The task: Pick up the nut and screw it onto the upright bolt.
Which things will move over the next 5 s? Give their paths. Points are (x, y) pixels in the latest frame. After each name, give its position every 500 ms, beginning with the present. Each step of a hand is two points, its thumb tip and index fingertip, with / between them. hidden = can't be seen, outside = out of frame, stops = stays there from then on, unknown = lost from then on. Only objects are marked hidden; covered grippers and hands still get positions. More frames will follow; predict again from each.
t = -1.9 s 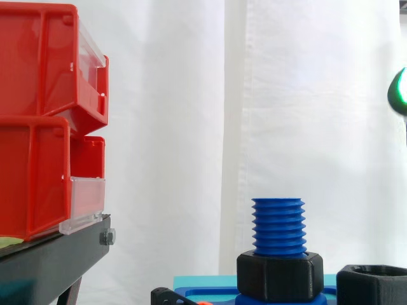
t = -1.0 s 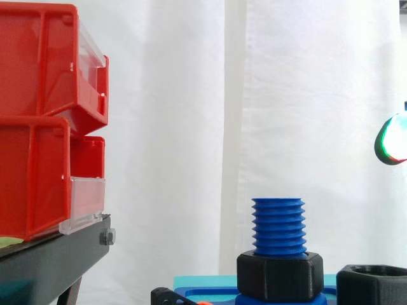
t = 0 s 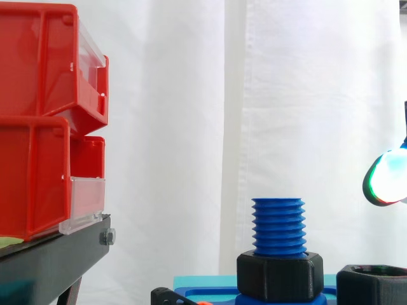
robot hand with glowing fingertips: (406, 213)/(373, 200) (406, 229)/(369, 214) (406, 242)/(364, 225) (406, 246)/(364, 227) (406, 242)/(365, 219) (406, 243)/(364, 218) (406, 255)/(358, 230) (406, 276)/(350, 253) (406, 286)/(346, 262) (405, 289)/(341, 265) (399, 289)/(340, 270)

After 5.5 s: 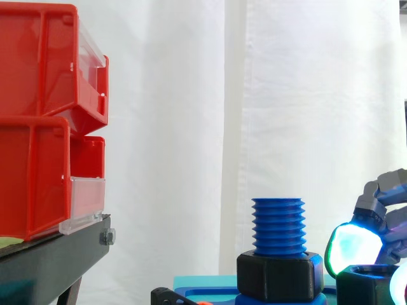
black hex nut: (378, 287) (378, 288) (382, 261) (370, 177) (338, 108) (307, 82) (294, 102) (282, 143) (279, 152) (278, 165) (277, 175)
robot hand with glowing fingertips: (393, 289)/(339, 275) (394, 285)/(341, 285) (397, 248)/(346, 261) (379, 153)/(335, 189) (345, 77)/(303, 129) (317, 47)/(267, 106) (314, 69)/(247, 127) (299, 116)/(237, 160) (295, 127)/(236, 167) (294, 140)/(234, 177) (293, 152)/(233, 186)

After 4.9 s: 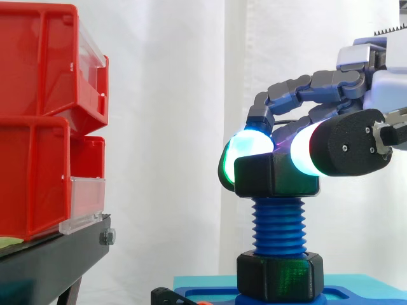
black hex nut: (277, 175) (276, 176) (276, 177) (277, 179) (277, 182) (278, 186) (279, 190) (280, 194) (280, 194) (279, 194) (277, 200)
robot hand with glowing fingertips: (293, 151)/(233, 186) (292, 153)/(232, 187) (292, 154)/(232, 187) (293, 157)/(234, 191) (294, 161)/(235, 195) (295, 164)/(236, 197) (296, 168)/(237, 198) (298, 171)/(237, 200) (296, 170)/(236, 199) (295, 169)/(236, 198) (293, 149)/(223, 192)

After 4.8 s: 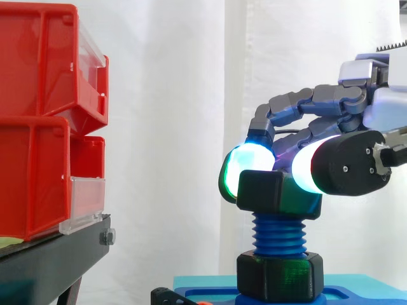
black hex nut: (279, 194) (277, 202) stops
robot hand with glowing fingertips: (294, 168)/(235, 198) (293, 127)/(214, 186) (295, 75)/(206, 171) (300, 29)/(201, 160) (301, 34)/(205, 170) (303, 38)/(209, 180) (304, 46)/(212, 188) (302, 52)/(218, 190) (296, 64)/(233, 196) (288, 69)/(237, 194) (279, 65)/(230, 184)

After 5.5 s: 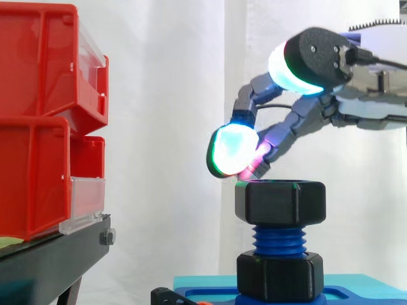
robot hand with glowing fingertips: (270, 61)/(223, 174) (259, 20)/(202, 136) (259, 27)/(186, 151) (274, 40)/(187, 194) (295, 42)/(196, 214) (296, 59)/(204, 217) (291, 86)/(214, 219) (288, 107)/(229, 223) (287, 117)/(252, 231) (290, 101)/(243, 218) (296, 67)/(213, 191)

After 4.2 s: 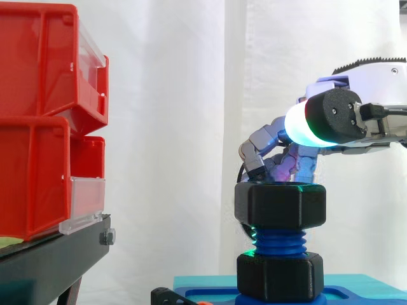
robot hand with glowing fingertips: (286, 121)/(261, 234) (293, 88)/(231, 207) (299, 54)/(202, 181) (304, 31)/(179, 163) (303, 55)/(186, 181) (302, 78)/(193, 200) (301, 100)/(203, 215) (299, 113)/(232, 222) (296, 114)/(247, 216) (287, 70)/(212, 163) (284, 47)/(184, 139)

